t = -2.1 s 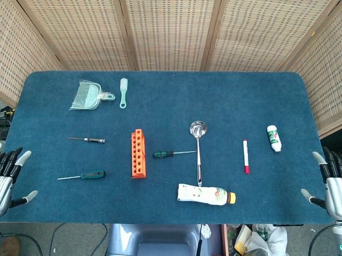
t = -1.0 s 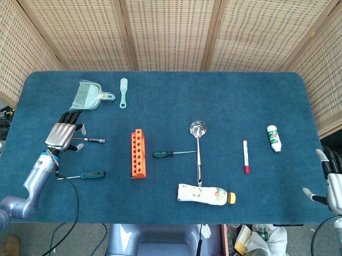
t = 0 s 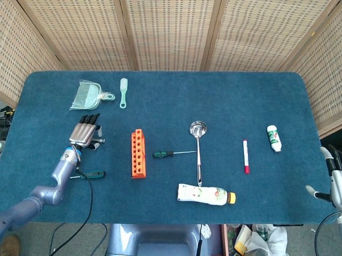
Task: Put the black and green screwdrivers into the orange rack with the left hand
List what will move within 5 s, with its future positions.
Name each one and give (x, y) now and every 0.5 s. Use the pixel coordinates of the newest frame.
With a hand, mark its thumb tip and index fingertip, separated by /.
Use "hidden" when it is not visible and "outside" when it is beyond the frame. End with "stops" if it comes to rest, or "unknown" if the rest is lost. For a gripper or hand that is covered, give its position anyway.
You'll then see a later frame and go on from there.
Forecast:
black screwdriver with silver cap: (89, 140) (88, 140) (94, 139) (108, 144) (126, 155) (137, 159) (137, 158) (137, 158) (140, 159) (139, 160) (139, 162)
left robot hand: (99, 144)/(100, 136) (99, 144)/(99, 137) (103, 143)/(102, 137) (113, 148)/(112, 141) (128, 159)/(127, 151) (139, 164)/(138, 156) (139, 163)/(138, 155) (139, 163)/(138, 154) (142, 163)/(141, 155) (141, 165)/(140, 156) (140, 167)/(139, 159)

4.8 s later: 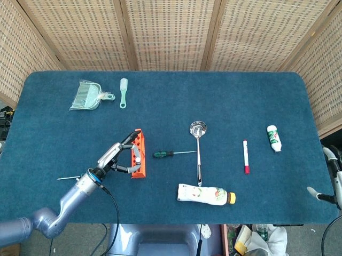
black screwdriver with silver cap: (138, 161) (140, 164) (141, 165) (140, 166) (138, 169) stops
left robot hand: (140, 165)/(138, 157) (141, 169)/(140, 161) (142, 169)/(141, 161) (141, 171)/(142, 158) (138, 179)/(144, 142) (126, 180)/(135, 138) (102, 178)/(112, 143) (91, 180)/(94, 157) (91, 182)/(92, 165) (96, 182)/(97, 168) (98, 180)/(98, 169)

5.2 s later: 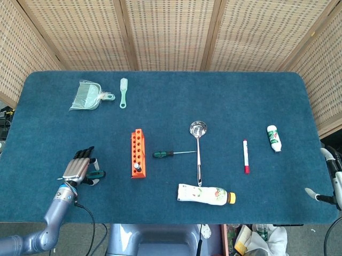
green-handled screwdriver: (85, 176) (85, 173) (99, 153) (111, 137) (123, 131) (131, 129) (133, 129) (133, 129) (134, 132) (136, 138) (136, 141)
left robot hand: (99, 180)/(98, 170) (98, 177)/(97, 167) (103, 157)/(101, 147) (112, 140)/(111, 129) (127, 134)/(126, 123) (134, 132)/(133, 122) (137, 133)/(136, 122) (137, 133)/(135, 122) (138, 135)/(137, 125) (139, 141)/(138, 131) (139, 143)/(137, 134)

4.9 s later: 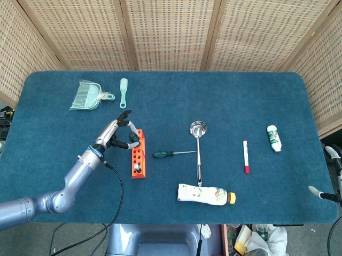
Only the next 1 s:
left robot hand: (139, 143)/(137, 134) (138, 143)/(136, 134) (138, 147)/(138, 125)

